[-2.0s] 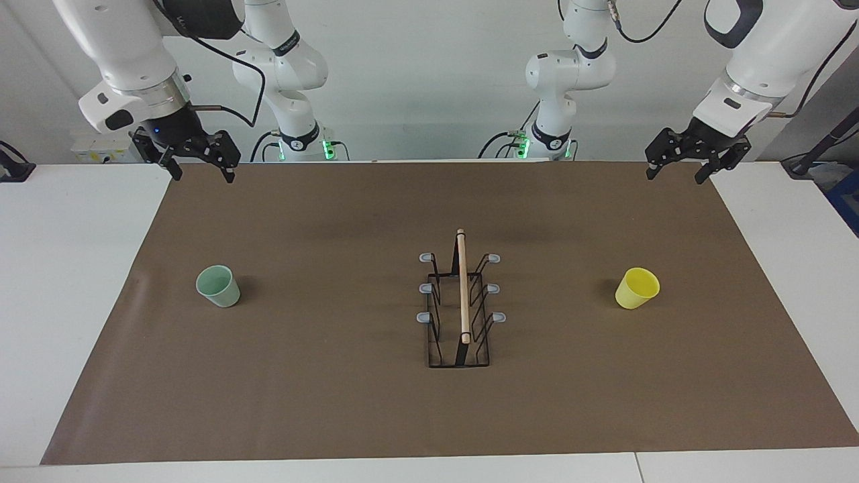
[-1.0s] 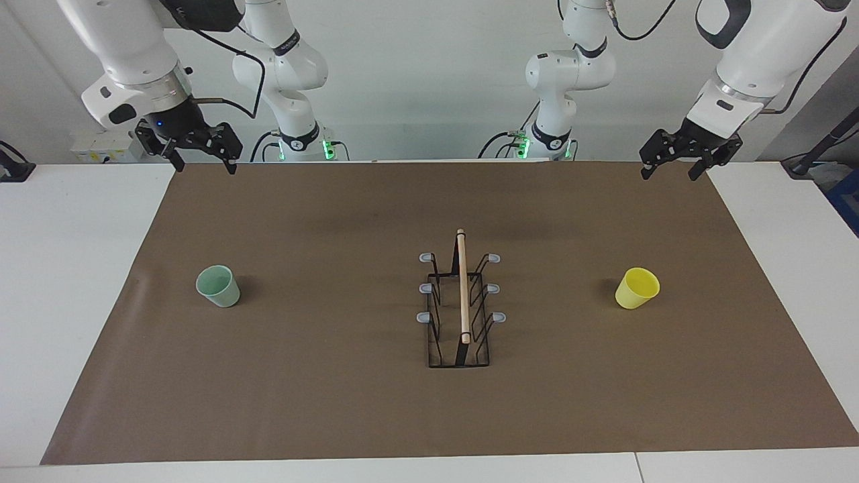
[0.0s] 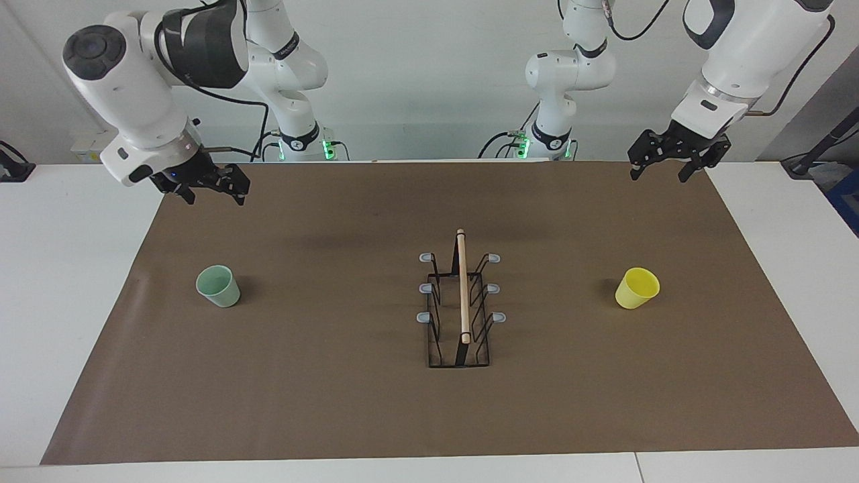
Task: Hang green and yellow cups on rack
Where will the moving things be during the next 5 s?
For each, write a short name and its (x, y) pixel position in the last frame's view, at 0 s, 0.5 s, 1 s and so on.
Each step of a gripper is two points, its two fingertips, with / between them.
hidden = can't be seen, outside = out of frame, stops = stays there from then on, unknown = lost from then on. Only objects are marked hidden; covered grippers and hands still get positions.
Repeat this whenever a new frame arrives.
green cup: (217, 286) (217, 286) (217, 286) (217, 286) (217, 286) (217, 286) (217, 286) (215, 283) (221, 273) (247, 263) (292, 255)
robot's left gripper: (637, 176)/(681, 178) (644, 177)/(689, 178) (651, 178)/(696, 179) (676, 233)/(712, 222) (688, 271)/(704, 244) (698, 302)/(699, 268) (711, 326)/(692, 290) (688, 315)/(666, 282) (669, 301)/(647, 270) (657, 302)/(632, 273) (645, 308)/(619, 280)
robot's right gripper: (194, 199)/(240, 200) (196, 251)/(243, 245) (218, 273)/(255, 252) (246, 285)/(257, 255) (244, 294)/(247, 264) (235, 299)/(234, 268) (224, 303)/(223, 274) (214, 302)/(215, 281) (217, 295)/(228, 275) (241, 279)/(262, 260) (281, 272)/(306, 252)

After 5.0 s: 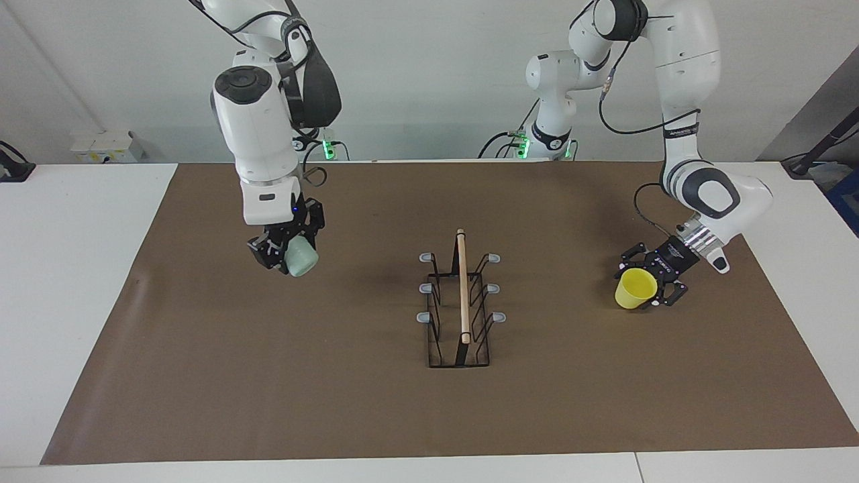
green cup: (295, 255) (329, 249) (352, 238) (384, 220) (416, 216) (424, 227) (425, 239) (432, 239) (435, 245) (435, 253) (431, 264)
yellow cup: (635, 287) (627, 287) (629, 285) (641, 275) (624, 275) (614, 267) (596, 260) (578, 259) (549, 258) (528, 251) (520, 246)
robot's left gripper: (644, 308)/(618, 280) (634, 310)/(611, 283) (637, 309)/(619, 290) (656, 302)/(640, 284) (630, 300)/(626, 282) (612, 291)/(620, 276) (594, 280)/(612, 266) (564, 281)/(588, 269) (545, 279)/(566, 268) (525, 269)/(544, 260) (522, 262)/(539, 253)
robot's right gripper: (284, 271)/(309, 251) (322, 267)/(349, 244) (354, 261)/(376, 232) (389, 242)/(409, 213) (421, 236)/(439, 209) (426, 245)/(443, 220) (426, 254)/(443, 232) (436, 250)/(453, 229) (434, 258)/(451, 237) (437, 268)/(453, 247) (429, 275)/(452, 246)

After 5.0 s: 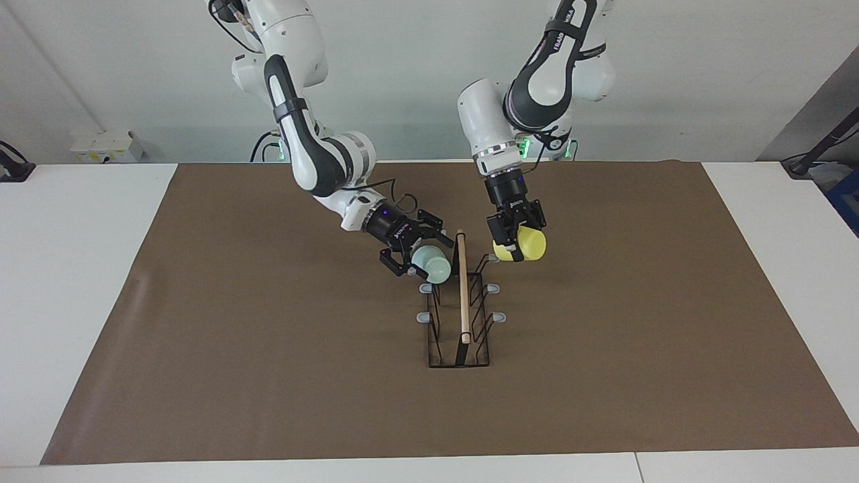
yellow cup: (521, 246) (513, 253) (502, 252) (494, 255) (489, 264) stops
robot's left gripper: (522, 262)/(539, 253) (516, 271)/(532, 262) (498, 267)/(516, 260) (497, 267)/(514, 260) (485, 265)/(508, 258) (476, 263)/(505, 256) (490, 270)/(524, 265) (514, 274)/(550, 271) (544, 282)/(574, 276) (575, 291)/(607, 278) (594, 293)/(635, 280)
robot's right gripper: (429, 275)/(452, 247) (418, 270)/(445, 242) (368, 250)/(402, 229) (317, 264)/(348, 246) (287, 280)/(308, 257) (248, 279)/(277, 251) (214, 259)/(258, 238) (191, 225)/(244, 217) (196, 186)/(246, 190) stops

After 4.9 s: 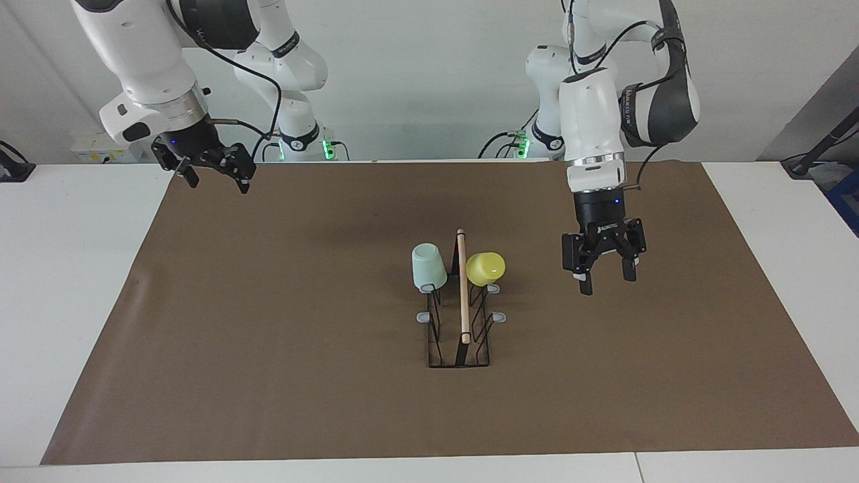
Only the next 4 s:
robot's left gripper: (591, 293)/(630, 280) (620, 289)/(665, 275) (642, 257)/(692, 246) (644, 243)/(692, 238) (638, 222)/(683, 221) (639, 200)/(685, 204) (634, 191)/(680, 197) (633, 185)/(678, 191) (632, 187)/(676, 190)
robot's right gripper: (197, 184)/(244, 189) (189, 180)/(236, 186) (196, 178)/(243, 183) (183, 172)/(230, 178) stops

